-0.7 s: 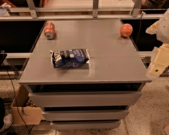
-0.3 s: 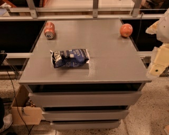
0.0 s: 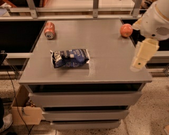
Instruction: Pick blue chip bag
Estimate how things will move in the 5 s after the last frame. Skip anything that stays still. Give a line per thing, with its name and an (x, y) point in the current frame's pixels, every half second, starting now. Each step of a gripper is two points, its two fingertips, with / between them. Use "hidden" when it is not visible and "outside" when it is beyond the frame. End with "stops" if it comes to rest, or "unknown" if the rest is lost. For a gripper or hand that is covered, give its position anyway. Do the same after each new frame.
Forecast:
blue chip bag: (70, 58) (70, 58) (70, 58) (70, 58) (70, 58) (70, 58) (70, 58) (70, 58) (74, 54) (78, 47) (80, 40)
robot gripper: (135, 70)/(136, 53) (115, 60)/(116, 45) (96, 57)/(97, 42) (81, 58)/(82, 43) (71, 64)/(72, 48) (67, 69)/(68, 52) (67, 70)/(67, 55) (67, 65)/(67, 57) (70, 58)/(71, 52) (74, 49)/(75, 45) (77, 42)/(77, 39)

